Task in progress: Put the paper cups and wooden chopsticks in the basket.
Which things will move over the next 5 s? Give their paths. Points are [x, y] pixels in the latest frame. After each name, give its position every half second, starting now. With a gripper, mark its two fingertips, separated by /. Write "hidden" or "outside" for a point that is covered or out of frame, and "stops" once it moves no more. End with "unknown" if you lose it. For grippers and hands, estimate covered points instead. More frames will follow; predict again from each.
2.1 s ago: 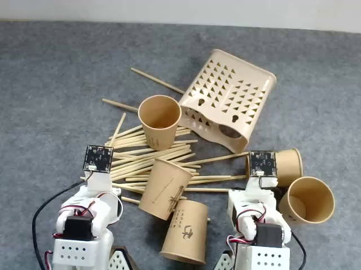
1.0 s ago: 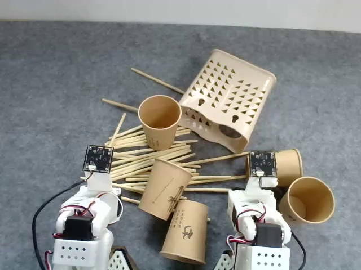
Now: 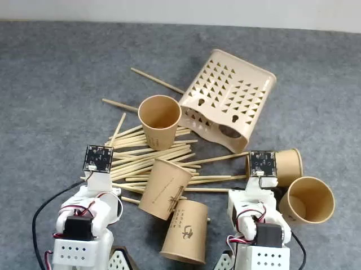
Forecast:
right gripper: [255, 181]/[250, 181] [255, 181]/[250, 181] [255, 181]/[250, 181] [256, 179]/[250, 179] [257, 175]/[249, 175] [259, 170]/[249, 170] [258, 161]/[245, 162] [255, 145]/[239, 147] [252, 135]/[237, 138] [254, 129]/[244, 132] [258, 127]/[253, 127]

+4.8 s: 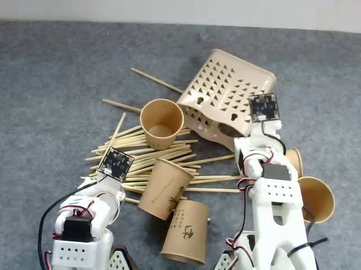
beige plastic basket: [226, 100] [228, 102] [239, 100] [249, 97] [251, 91] [251, 94] [255, 98] [262, 100] stops
right gripper: [254, 128]/[249, 129] [263, 125]/[258, 125] [277, 116]/[272, 115] [291, 107]/[287, 106] [293, 103]/[288, 102] [295, 99]/[291, 97] [298, 98]/[293, 96] [301, 99]/[296, 97] [304, 114]/[296, 112] [306, 129]/[296, 127] [290, 173]/[280, 169]

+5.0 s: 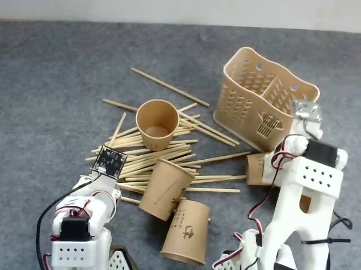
brown paper cup: [306, 201] [303, 201] [302, 203] hidden hidden [326, 59] [313, 66] [308, 75] [298, 90] [292, 94] [288, 97]
brown paper cup: [275, 168] [274, 165] [274, 167] [276, 168] [280, 175] [281, 179] stops
right gripper: [290, 173]/[280, 169] [289, 188]/[279, 183] [292, 189]/[285, 186] [310, 171]/[305, 169] [327, 140]/[321, 140] [324, 92]/[319, 93] [312, 68]/[308, 71] [310, 74]/[304, 78] [306, 85]/[294, 94] [302, 85]/[285, 97] [296, 84]/[277, 97]

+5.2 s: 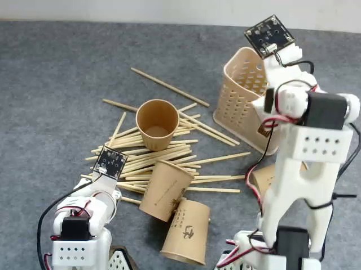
brown paper cup: [157, 124] [157, 124] [157, 124] [157, 125] [154, 130] [157, 125] [201, 97] [259, 73] [294, 93] [294, 95] [294, 92]
right gripper: [293, 83]/[273, 96] [243, 103]/[220, 111] [199, 116]/[178, 123] [186, 125]/[170, 130] [177, 128]/[171, 130] [183, 119]/[178, 120] [229, 97]/[224, 98] [290, 80]/[284, 80] [322, 105]/[316, 103] [319, 105]/[314, 104] [318, 99]/[309, 96]

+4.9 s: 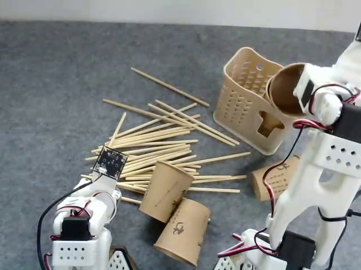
brown paper cup: [282, 179] [282, 179] [282, 179] [282, 179] [282, 179] [282, 180] [271, 187] [265, 191] [288, 191] [297, 197] [300, 200]
right gripper: [319, 99]/[311, 97] [315, 97]/[300, 92] [314, 114]/[297, 108] [311, 139]/[295, 134] [306, 162]/[292, 156] [305, 176]/[292, 170] [299, 182]/[291, 177] [294, 179]/[289, 176] [310, 176]/[304, 173] [308, 183]/[296, 178] [300, 190]/[290, 186]

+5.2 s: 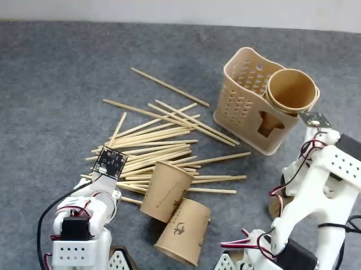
brown paper cup: [299, 200] [331, 178] [350, 163] hidden [322, 79] [312, 83] [300, 88] [293, 91] stops
left gripper: [104, 178]/[108, 180] [104, 178]/[108, 180] [104, 178]/[108, 180] [104, 178]/[108, 180] [104, 178]/[108, 180] [104, 178]/[108, 180] [104, 178]/[108, 180] [101, 177]/[106, 179] [92, 172]/[107, 173] [89, 170]/[127, 173] [95, 174]/[146, 182]
right gripper: [295, 194]/[288, 190] [322, 170]/[317, 168] [338, 146]/[332, 146] [334, 121]/[328, 122] [322, 91]/[316, 93] [315, 84]/[305, 87] [310, 83]/[295, 87] [295, 92]/[277, 96] [273, 122]/[254, 125] [263, 155]/[248, 157] [261, 171]/[246, 172]

